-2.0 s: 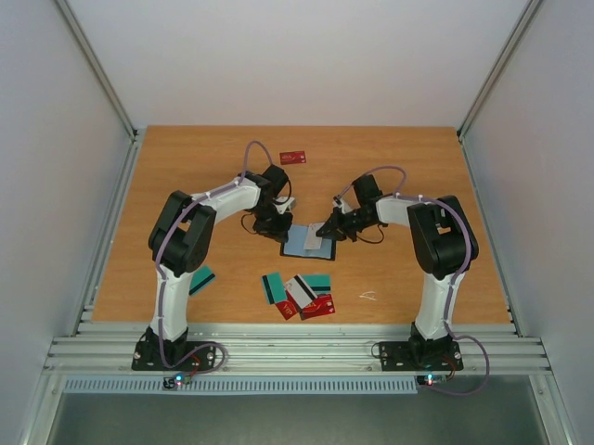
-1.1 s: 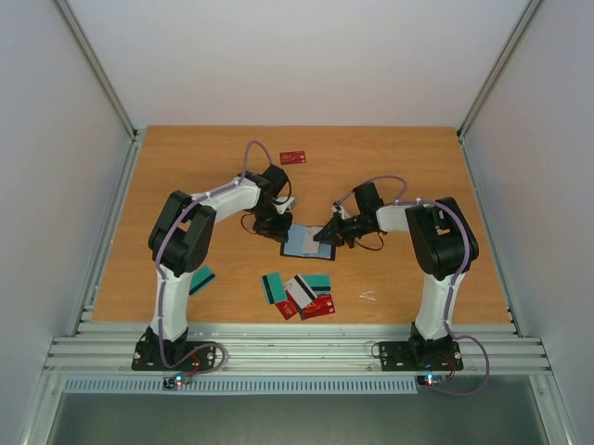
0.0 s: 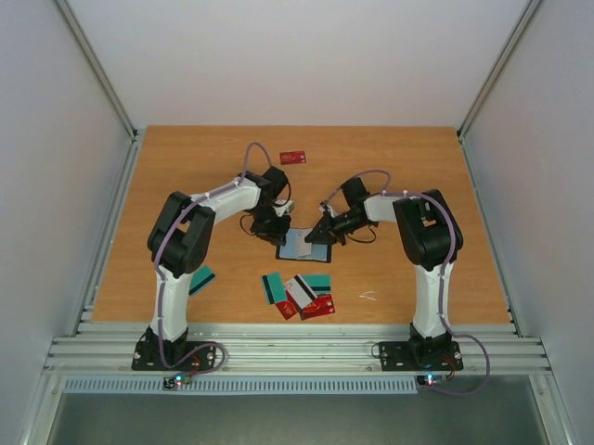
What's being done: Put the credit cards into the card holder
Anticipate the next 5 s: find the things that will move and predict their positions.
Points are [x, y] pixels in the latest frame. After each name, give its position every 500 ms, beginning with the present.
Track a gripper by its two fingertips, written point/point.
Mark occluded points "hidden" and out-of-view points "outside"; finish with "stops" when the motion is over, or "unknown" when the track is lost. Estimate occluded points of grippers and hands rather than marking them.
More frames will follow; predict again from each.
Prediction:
pale white card: [304, 243] [303, 244] [305, 246] [307, 247] [307, 247] [306, 247] [297, 246] [290, 246] stops
robot's right gripper: [305, 242]/[305, 242] [301, 241]/[305, 242] [306, 243]/[315, 244] [317, 246]/[321, 246] [322, 252]/[322, 252] [317, 247]/[317, 247] [307, 247]/[307, 247] [302, 249]/[302, 249] stops

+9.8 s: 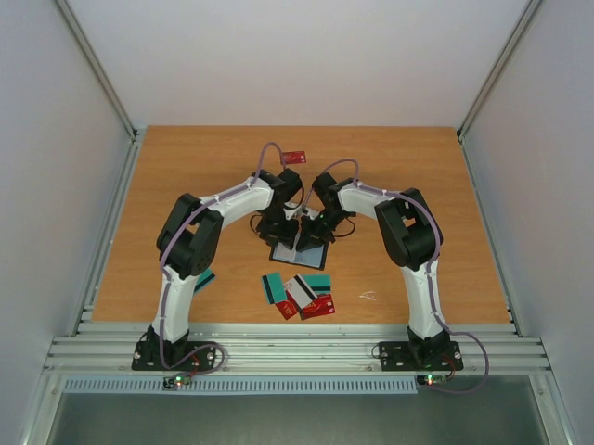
black card holder with blue sleeves: [299, 249] [299, 249] [299, 249] [299, 249] [299, 249] [299, 249] [299, 250] [297, 247] [295, 243] [293, 239] [293, 238]
robot's left gripper: [278, 246]/[292, 250] [278, 242]/[292, 247] [279, 245]/[292, 249] [278, 247]/[291, 251] [280, 247]/[288, 250] [282, 245]/[287, 246] [293, 244]/[295, 245] [294, 237]/[294, 237] [297, 233]/[298, 233] [310, 241]/[321, 245] [298, 222]/[318, 226]
robot's right gripper: [297, 251]/[297, 251] [297, 251]/[297, 251] [297, 251]/[297, 251] [297, 251]/[297, 251] [297, 251]/[297, 251] [297, 251]/[297, 251] [297, 251]/[297, 251] [307, 246]/[307, 246] [344, 241]/[344, 241] [354, 244]/[354, 244] [354, 238]/[354, 238]

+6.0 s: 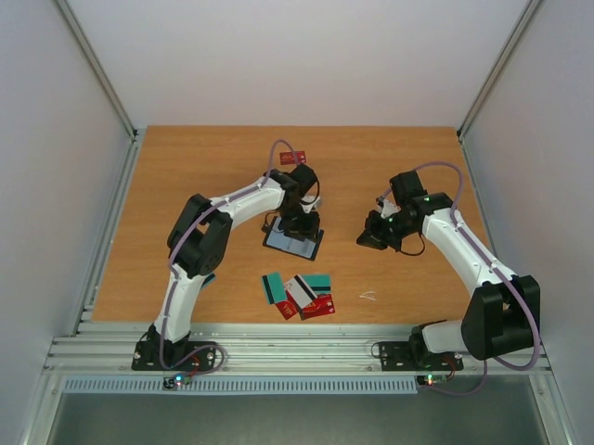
teal card with black stripe: [274, 288] [274, 288] [274, 288] [274, 288] [273, 291] [267, 306] [269, 317] [270, 322] stops
robot's left gripper: [306, 241]/[318, 243] [303, 233]/[318, 235] [267, 263]/[283, 268] [267, 268]/[284, 274] [264, 279]/[280, 286] [257, 294]/[274, 299] [251, 305]/[270, 311] [252, 307]/[266, 311] [254, 316]/[266, 320] stops
robot's right gripper: [358, 242]/[358, 242] [357, 247]/[357, 247] [356, 258]/[356, 258] [356, 259]/[356, 259] [354, 260]/[354, 260] [349, 261]/[349, 261] [340, 278]/[340, 278] [313, 310]/[318, 309] [288, 325]/[297, 324] [280, 328]/[291, 327] [275, 327]/[282, 327]

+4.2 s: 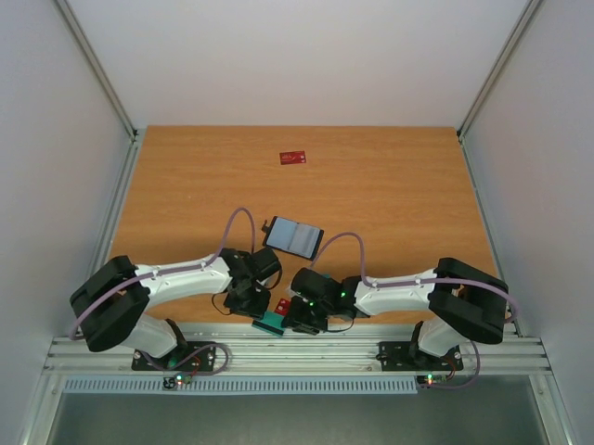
teal card with black stripe: [269, 323] [267, 322] [263, 321] [263, 320] [264, 314] [269, 302] [274, 289] [282, 236] [284, 205] [283, 192] [290, 190]
robot's left gripper: [251, 316]/[263, 319] [252, 316]/[262, 318] [252, 316]/[262, 319] [254, 310]/[264, 313] [247, 307]/[257, 310] [242, 288]/[258, 290] [237, 280]/[255, 279] [249, 250]/[265, 242] [270, 219]/[281, 206] [279, 204]/[282, 197] [281, 194]/[281, 194]
robot's right gripper: [283, 328]/[292, 327] [278, 328]/[288, 327] [277, 327]/[279, 327] [274, 325]/[274, 325] [279, 325]/[279, 325] [279, 318]/[279, 318] [282, 296]/[282, 296] [296, 238]/[296, 238] [296, 218]/[296, 218] [296, 207]/[296, 207] [305, 203]/[316, 209]

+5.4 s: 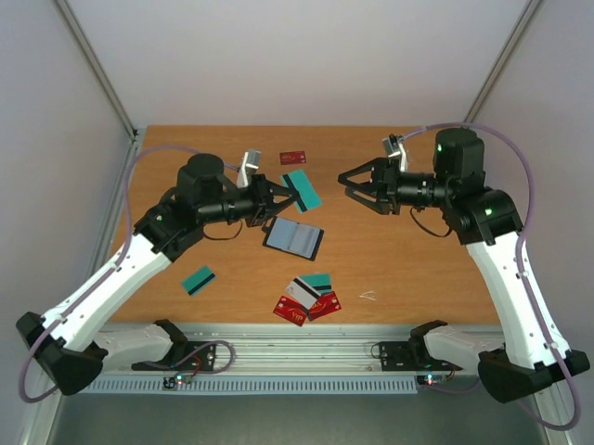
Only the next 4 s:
teal card with black stripe: [302, 191] [326, 186] [327, 185] [328, 188] [330, 188] [330, 192] [321, 222] [309, 232] [304, 231]
robot's left gripper: [298, 197]/[298, 197] [319, 190]/[319, 190] [320, 189]/[320, 189] [320, 192]/[320, 192] [323, 192]/[323, 192] [322, 195]/[325, 187] [285, 212]/[297, 209] [280, 221]/[287, 222] [274, 224]/[280, 225]
robot's right gripper: [339, 186]/[346, 186] [338, 187]/[338, 189] [349, 185]/[351, 187] [345, 180]/[345, 181] [341, 185]/[341, 186] [340, 191]/[340, 191] [327, 221]/[327, 221] [312, 229]/[312, 229] [305, 231]/[305, 231]

